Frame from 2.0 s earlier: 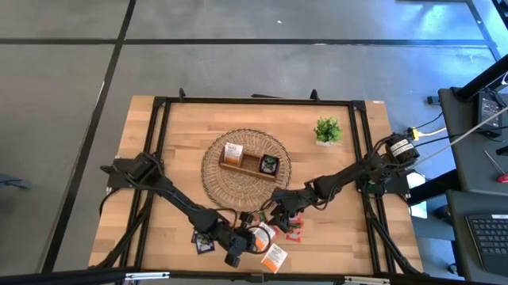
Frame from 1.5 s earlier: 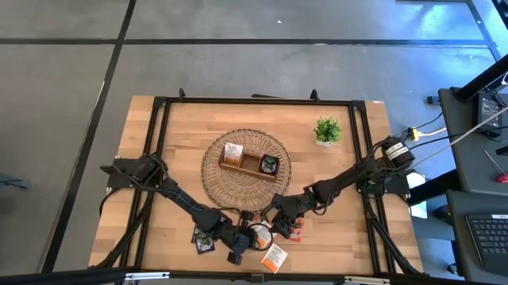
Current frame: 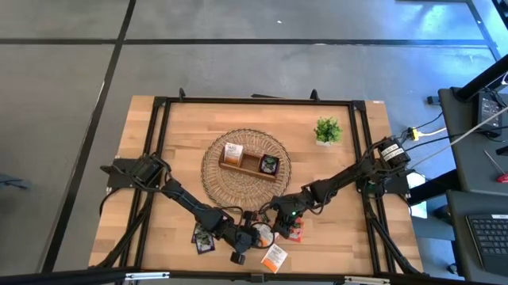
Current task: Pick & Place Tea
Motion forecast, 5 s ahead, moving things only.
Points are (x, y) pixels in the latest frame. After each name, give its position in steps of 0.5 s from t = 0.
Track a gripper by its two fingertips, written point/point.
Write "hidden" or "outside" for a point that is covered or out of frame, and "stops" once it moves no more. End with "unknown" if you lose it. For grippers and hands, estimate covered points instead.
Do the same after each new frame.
white and orange tea packet: (264, 234) (259, 228) (253, 218) (254, 219) (255, 219) (254, 219) (254, 219) (253, 217) (251, 199) (236, 157) (235, 156)
robot's left gripper: (258, 241)/(258, 242) (254, 238)/(254, 238) (253, 221)/(253, 222) (255, 213)/(255, 222) (255, 216)/(256, 225) (255, 219)/(254, 228) (258, 218)/(258, 223) (260, 216)/(260, 216) (252, 195)/(252, 195) (235, 152)/(235, 152) (233, 150)/(233, 150)
robot's right gripper: (272, 232)/(272, 232) (269, 235)/(269, 235) (267, 222)/(267, 222) (265, 217)/(265, 217) (269, 221)/(269, 221) (262, 223)/(262, 222) (262, 223)/(262, 222) (262, 223)/(262, 223) (277, 206)/(277, 199) (278, 178)/(281, 172) (275, 168)/(278, 163)

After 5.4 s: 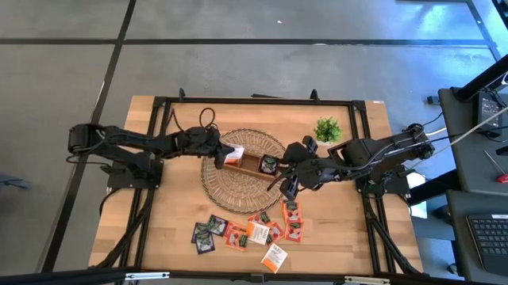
robot's left gripper: (235, 150)/(235, 150) (234, 148)/(235, 149) (235, 146)/(237, 148) (241, 157)/(241, 161) (256, 191)/(256, 196) (281, 218)/(282, 223) (287, 221)/(289, 225) stops
robot's right gripper: (275, 168)/(278, 163) (275, 169)/(278, 163) (276, 172)/(279, 166) (292, 192)/(295, 186) (286, 223)/(287, 218) (301, 215)/(302, 211) (305, 208)/(306, 204) (299, 200)/(303, 194) (297, 207)/(301, 200) (298, 212)/(301, 208) (298, 211)/(298, 210)

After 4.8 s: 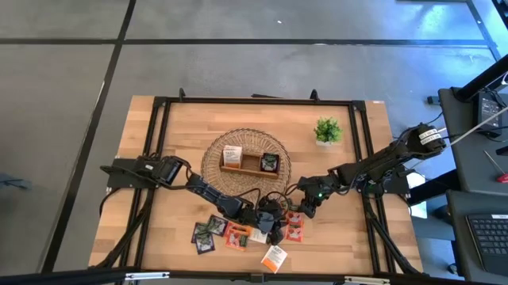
red tea packet: (293, 215) (293, 215) (276, 196) (261, 158) (249, 156) stops
robot's left gripper: (285, 220)/(287, 224) (284, 223)/(285, 228) (278, 199)/(277, 206) (246, 173)/(245, 180) (239, 169)/(239, 175) (239, 168)/(239, 175) (239, 168)/(239, 175) (252, 181)/(252, 187) (275, 214)/(276, 220) (279, 216)/(280, 221) (278, 214)/(280, 219)
robot's right gripper: (297, 212)/(299, 209) (298, 211)/(298, 211) (286, 192)/(286, 192) (265, 155)/(265, 155) (252, 154)/(252, 154) (254, 151)/(254, 151) (254, 153)/(255, 150) (268, 172)/(269, 168) (289, 207)/(290, 203) (292, 209)/(294, 206) (290, 202)/(294, 197)

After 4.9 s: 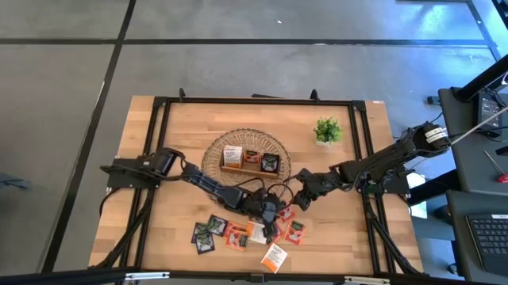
red tea packet: (284, 211) (285, 212) (285, 212) (285, 212) (286, 213) (288, 215) (289, 216) (288, 217) (285, 215) (282, 213) (272, 196)
robot's left gripper: (278, 213)/(279, 218) (277, 214)/(279, 219) (277, 214)/(278, 218) (277, 214)/(278, 218) (276, 223)/(276, 228) (277, 210)/(276, 215) (277, 210)/(276, 215) (277, 208)/(277, 215) (277, 209)/(276, 215) (277, 209)/(277, 210) (255, 187)/(255, 188)
robot's right gripper: (291, 203)/(294, 199) (294, 207)/(299, 201) (285, 209)/(289, 205) (287, 208)/(287, 207) (286, 207)/(286, 207) (290, 215)/(290, 214) (294, 211)/(294, 210) (292, 217)/(292, 217) (287, 207)/(287, 207) (285, 211)/(285, 209) (297, 199)/(298, 192)

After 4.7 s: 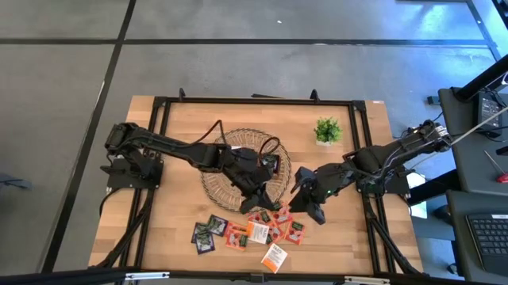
red tea packet: (280, 212) (266, 186) (252, 159) stops
robot's left gripper: (273, 209)/(273, 209) (249, 172)/(249, 173) (246, 157)/(246, 157) (248, 157)/(248, 157) (247, 152)/(247, 152) (248, 153)/(248, 153) (248, 149)/(248, 153) (264, 182)/(264, 186) (287, 226)/(287, 230) (288, 238)/(289, 242) (288, 235)/(289, 239)
robot's right gripper: (290, 212)/(290, 207) (294, 189)/(295, 183) (291, 181)/(293, 174) (288, 176)/(291, 170) (288, 176)/(291, 170) (289, 176)/(292, 170) (291, 179)/(294, 173) (300, 204)/(302, 198) (308, 227)/(310, 221) (309, 225)/(311, 221) (305, 221)/(307, 216)

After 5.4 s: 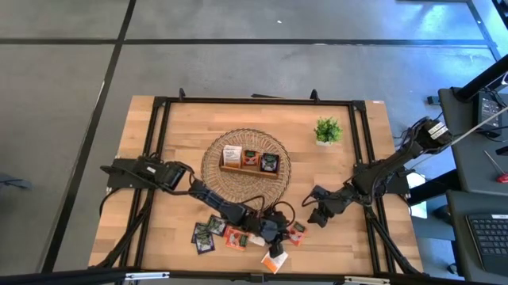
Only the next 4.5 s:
red tea packet: (297, 233) (297, 232) (297, 232) (297, 231) (295, 227) (291, 219) (287, 212) (275, 162) (256, 156) (248, 155)
robot's left gripper: (289, 233)/(289, 238) (289, 232)/(290, 236) (289, 231)/(290, 236) (289, 231)/(290, 235) (289, 231)/(290, 235) (291, 228)/(292, 233) (290, 220)/(289, 225) (253, 199)/(251, 204) (237, 190)/(235, 196) (234, 190)/(232, 196)
robot's right gripper: (308, 222)/(311, 219) (307, 233)/(311, 228) (304, 230)/(309, 226) (304, 229)/(307, 226) (305, 228)/(306, 227) (305, 229)/(305, 229) (299, 220)/(299, 220) (286, 161)/(286, 161) (264, 151)/(264, 151) (255, 151)/(255, 151)

